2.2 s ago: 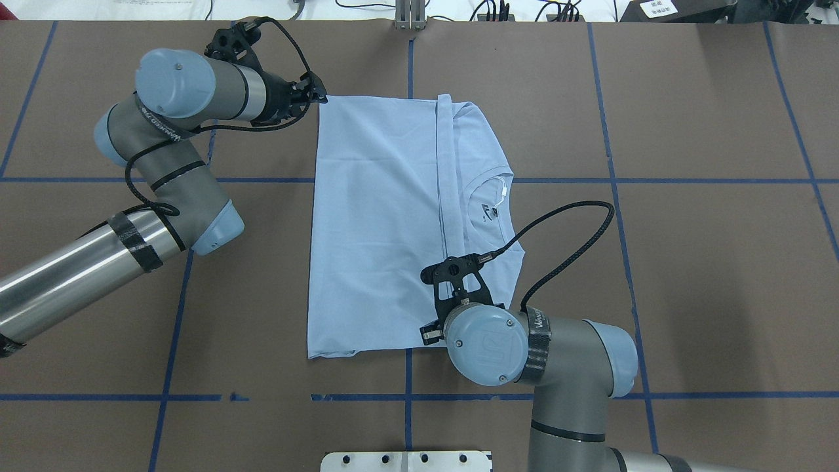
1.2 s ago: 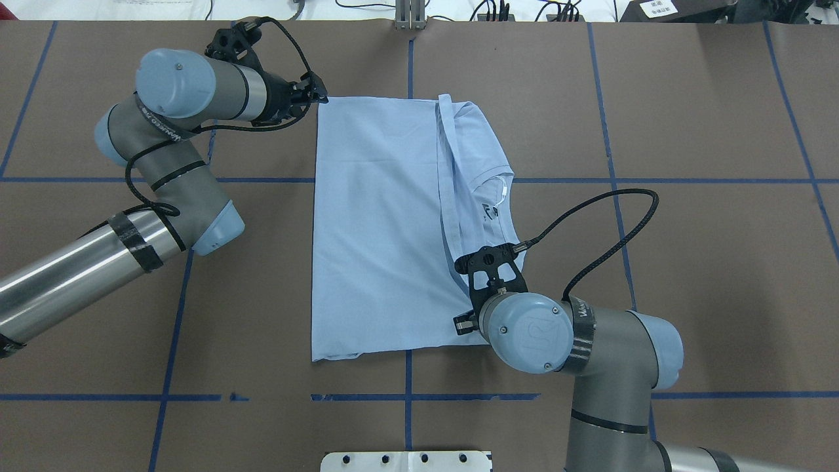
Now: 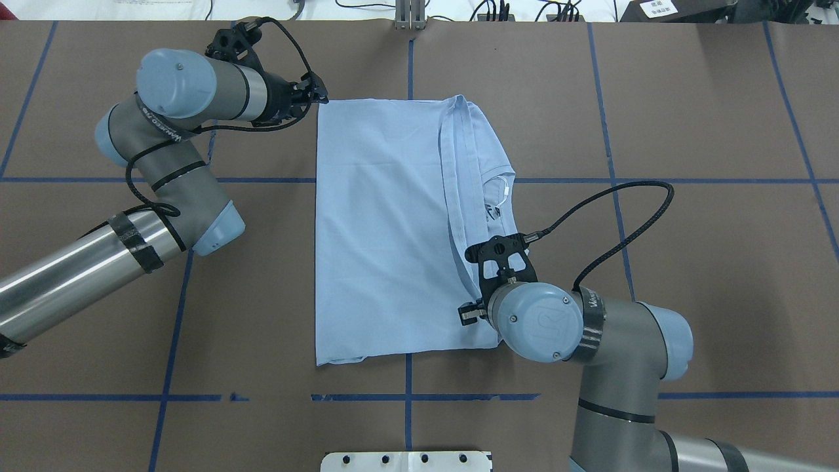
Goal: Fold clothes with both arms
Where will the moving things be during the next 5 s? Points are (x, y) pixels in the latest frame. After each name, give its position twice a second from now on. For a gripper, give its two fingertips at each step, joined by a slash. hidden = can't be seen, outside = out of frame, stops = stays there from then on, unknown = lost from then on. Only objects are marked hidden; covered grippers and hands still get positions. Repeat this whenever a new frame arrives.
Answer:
robot's right gripper: (481, 304)/(509, 297) (471, 278)/(493, 273) (468, 273)/(478, 271) (480, 271)/(480, 270) (490, 275)/(493, 274) (479, 274)/(502, 270) (468, 288)/(505, 298) (471, 301)/(507, 323) (479, 311)/(512, 333) (483, 321)/(511, 341) (494, 333)/(497, 335)

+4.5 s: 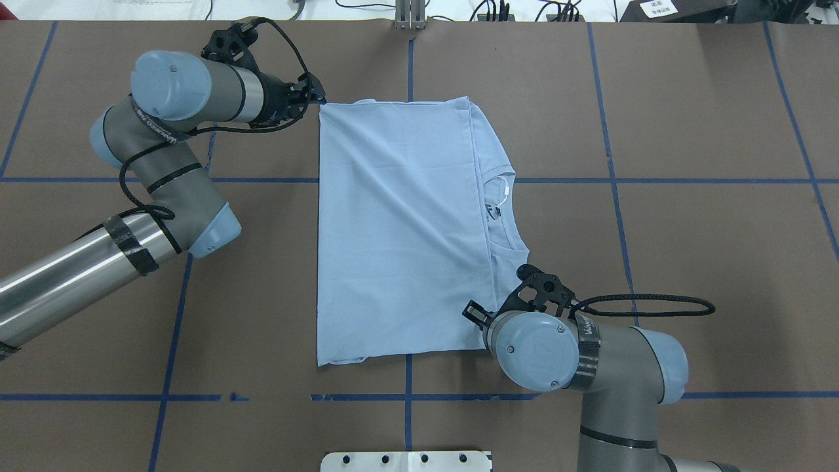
light blue T-shirt: (413, 227) (414, 230) (414, 233) (414, 236) (414, 238) (414, 240) (414, 241) (414, 241) (414, 241) (414, 242) (417, 249)
robot's left gripper: (300, 113)/(322, 99) (300, 113)/(322, 99) (304, 116)/(326, 101) (314, 205)/(334, 186) (314, 275)/(335, 255) (323, 331)/(347, 311) (314, 360)/(339, 341) (307, 367)/(332, 349) (309, 368)/(332, 352) (324, 361)/(325, 360) (329, 365)/(330, 363)
robot's right gripper: (482, 321)/(512, 341) (495, 333)/(498, 335) (490, 333)/(493, 335) (490, 336)/(493, 338) (487, 339)/(490, 341) (485, 343)/(488, 345) (485, 343)/(488, 346) (484, 343)/(487, 346) (483, 343)/(486, 345) (482, 343)/(485, 345) (486, 352)/(489, 354)

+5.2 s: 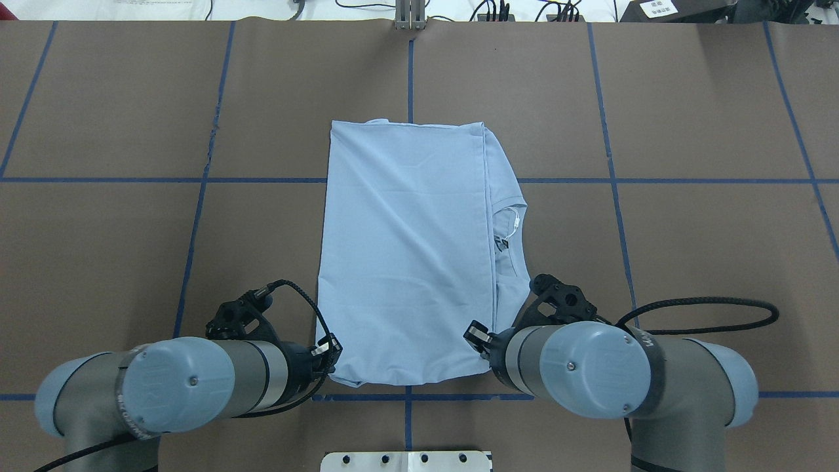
light blue T-shirt: (419, 254) (420, 245) (421, 238) stops
robot's left gripper: (331, 373)/(333, 372) (335, 341)/(336, 340) (331, 238)/(332, 237) (323, 172)/(330, 167) (259, 93)/(292, 75) (260, 93)/(301, 70) (272, 102)/(313, 77) (273, 107)/(314, 82) (278, 116)/(317, 91) stops
robot's right gripper: (491, 359)/(494, 362) (498, 321)/(501, 323) (493, 231)/(496, 234) (476, 178)/(488, 187) (503, 87)/(544, 105) (497, 99)/(538, 119) (470, 150)/(493, 164) (455, 186)/(480, 204) (459, 193)/(490, 218) (463, 201)/(493, 224) (470, 204)/(497, 225)

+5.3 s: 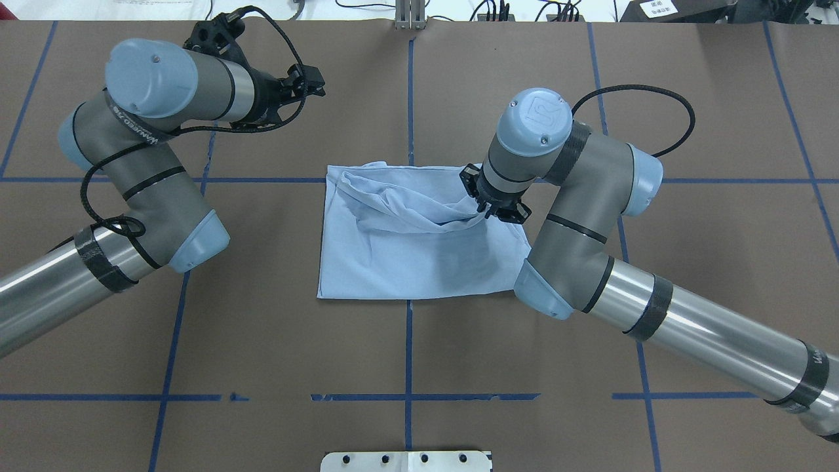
light blue T-shirt: (419, 233) (424, 230) (441, 214) (456, 201) stops
robot's left gripper: (280, 117)/(320, 91) (279, 117)/(319, 92) (277, 119)/(316, 94) (277, 120)/(316, 94) (278, 120)/(317, 94) (279, 120)/(317, 93) (276, 124)/(314, 97) (276, 125)/(314, 98) (275, 130)/(314, 103) (229, 138)/(272, 122) (70, 102)/(117, 102)
robot's right gripper: (481, 208)/(490, 215) (495, 188)/(498, 189) (498, 154)/(500, 155) (515, 129)/(525, 136) (493, 121)/(523, 143) (462, 193)/(471, 198) (473, 175)/(473, 175) (460, 112)/(460, 112) (482, 81)/(482, 81) (607, 85)/(608, 85) (762, 85)/(791, 88)

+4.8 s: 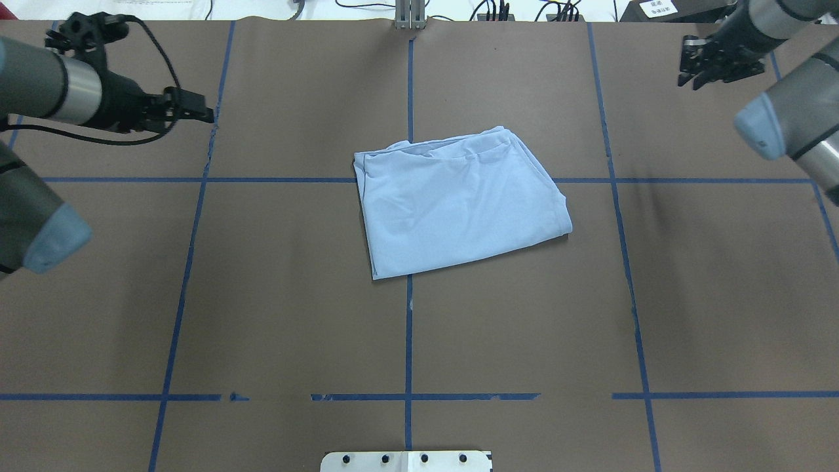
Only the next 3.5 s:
robot's left gripper: (161, 125)/(206, 116) outside/(23, 84) outside outside outside outside outside outside
robot's right gripper: (687, 84)/(696, 86) (830, 83)/outside outside outside outside (838, 143)/outside outside outside

